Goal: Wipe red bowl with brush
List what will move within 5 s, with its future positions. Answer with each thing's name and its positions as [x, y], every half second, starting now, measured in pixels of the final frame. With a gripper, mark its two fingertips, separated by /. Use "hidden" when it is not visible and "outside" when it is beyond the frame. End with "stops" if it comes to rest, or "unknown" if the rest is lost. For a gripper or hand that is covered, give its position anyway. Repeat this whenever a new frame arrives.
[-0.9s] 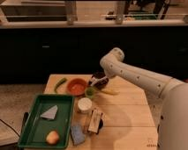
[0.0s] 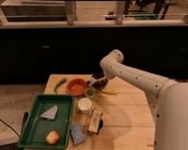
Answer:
white dish brush: [98, 81] [93, 80] [89, 80] [86, 81] [83, 82] [79, 80] [76, 82] [78, 86] [81, 85] [80, 82] [78, 82]
robot's right gripper: [108, 78]/[107, 75] [102, 76]/[101, 74] [97, 74]/[96, 72] [94, 76]/[92, 74] [91, 77]/[90, 75] [86, 75]/[84, 73] [82, 76]/[80, 74] [84, 79]/[82, 77] [89, 77]/[87, 76] [88, 74]/[86, 72] [85, 74]/[82, 72]

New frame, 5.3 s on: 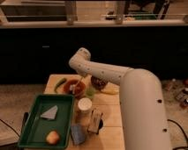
white dish brush: [77, 83] [81, 85] [82, 82] [81, 83] [80, 84] [78, 85] [81, 85] [83, 83] [81, 82] [78, 82] [79, 82]
robot's right gripper: [84, 76]/[82, 74] [88, 77]/[86, 75] [91, 74]/[88, 72] [87, 72]/[85, 71] [83, 74]/[81, 73] [84, 78]/[82, 76] [89, 77]/[87, 75] [92, 74]/[90, 72] [90, 73]/[89, 71] [84, 74]/[82, 72] [84, 75]/[81, 73]

